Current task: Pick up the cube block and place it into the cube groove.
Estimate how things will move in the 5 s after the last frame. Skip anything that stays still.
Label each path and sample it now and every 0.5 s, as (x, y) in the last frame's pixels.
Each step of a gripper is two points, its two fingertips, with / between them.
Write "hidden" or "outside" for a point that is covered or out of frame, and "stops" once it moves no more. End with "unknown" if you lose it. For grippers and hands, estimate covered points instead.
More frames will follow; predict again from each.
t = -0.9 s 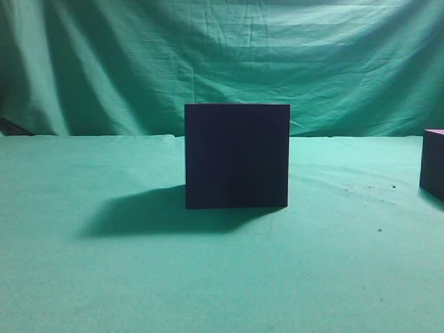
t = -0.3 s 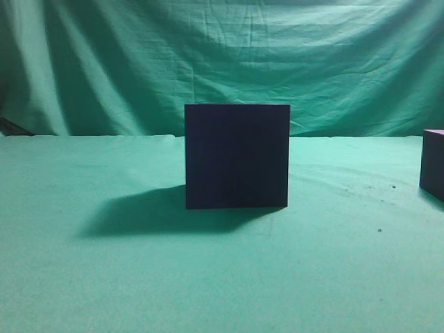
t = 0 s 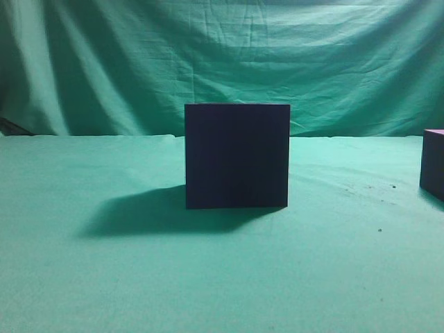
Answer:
small purple cube: (443, 165) (443, 165) (443, 165) (443, 165) (443, 165) (443, 165) (443, 149) (360, 62) (290, 23) (258, 35) (229, 46)
robot gripper: outside outside outside outside outside (414, 129)/(443, 129) (422, 141)/(443, 141) (331, 59)/(384, 63) (253, 17)/(328, 23) (219, 29)/(296, 35) (190, 42)/(268, 46)

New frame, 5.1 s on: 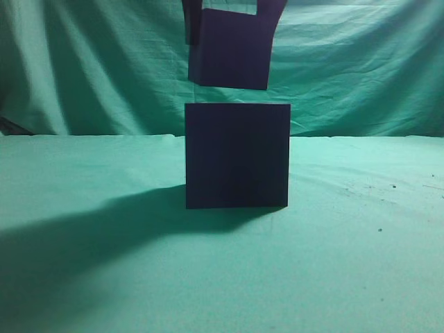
small purple cube: (232, 49) (236, 53) (237, 74) (239, 78) (247, 78) (254, 80) hidden hidden hidden hidden hidden
large dark grooved box: (237, 155) (237, 155) (237, 155) (238, 156) (244, 157) (250, 157) stops
robot gripper: (191, 44)/(271, 49) (197, 48)/(274, 53) (198, 69)/(273, 74) (200, 72)/(276, 77) (207, 74)/(284, 78) (213, 77)/(292, 80) (198, 37)/(275, 42) outside outside outside outside

